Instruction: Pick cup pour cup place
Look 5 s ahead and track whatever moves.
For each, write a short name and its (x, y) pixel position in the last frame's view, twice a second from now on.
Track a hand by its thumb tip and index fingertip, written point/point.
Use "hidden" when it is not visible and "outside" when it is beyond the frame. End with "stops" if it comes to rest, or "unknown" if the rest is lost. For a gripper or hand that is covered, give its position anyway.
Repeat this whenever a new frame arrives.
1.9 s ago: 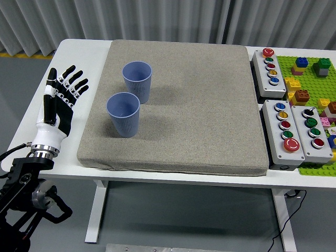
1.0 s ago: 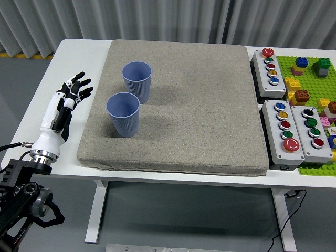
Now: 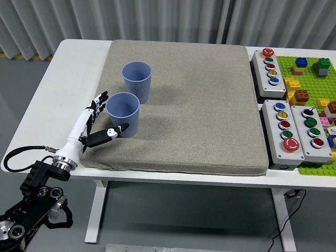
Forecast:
blue plastic cup: (124, 114) (125, 112) (126, 112) (126, 113) (127, 113) (128, 113) (128, 114) (128, 114) (116, 91) (107, 68) (110, 63)
black and white robot hand: (128, 125)/(107, 92) (133, 121)/(111, 90) (137, 120)/(116, 89) (139, 120)/(119, 89) (142, 120)/(122, 89) (145, 121)/(126, 92) (145, 122)/(127, 97) (144, 120)/(126, 98) (133, 100)/(114, 76) (125, 78)/(105, 53) (127, 75)/(108, 48)

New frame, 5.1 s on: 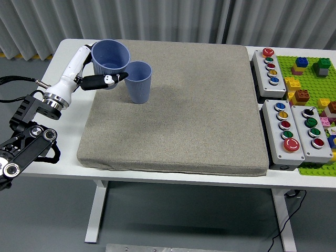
blue plastic cup: (110, 62) (110, 49) (117, 48) (116, 49) (117, 53) (118, 55) (118, 54) (119, 52) (119, 52) (121, 50) (119, 48)
black and white robot hand: (127, 75)/(109, 47) (125, 66)/(109, 33) (130, 69)/(120, 35) (128, 69)/(121, 36) (125, 74)/(125, 42) (123, 75)/(125, 43) (122, 73)/(126, 41) (123, 71)/(128, 39) (122, 71)/(128, 39) (122, 69)/(129, 37) (123, 67)/(127, 35)

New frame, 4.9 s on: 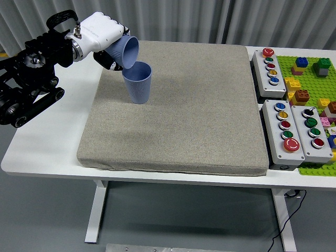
blue plastic cup: (121, 50) (110, 40) (99, 43) (86, 63) (104, 92) (117, 106) (119, 111) (119, 113) (119, 114) stops
black and white robot hand: (122, 69)/(130, 37) (124, 60)/(114, 26) (117, 50)/(93, 28) (105, 65)/(74, 51) (124, 96)/(94, 81) (136, 111)/(109, 91) (137, 116)/(112, 96) (136, 117)/(112, 97) (137, 118)/(112, 98) (137, 118)/(113, 97) (139, 121)/(117, 92)

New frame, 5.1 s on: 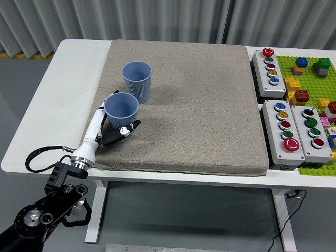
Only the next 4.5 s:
black and white robot hand: (140, 121)/(118, 91) (136, 120)/(115, 90) (129, 112)/(107, 81) (92, 84)/(84, 64) (45, 60)/(60, 55) (45, 60)/(59, 56) (47, 60)/(60, 55) (50, 61)/(62, 56) (48, 58)/(60, 52) (50, 57)/(62, 51)

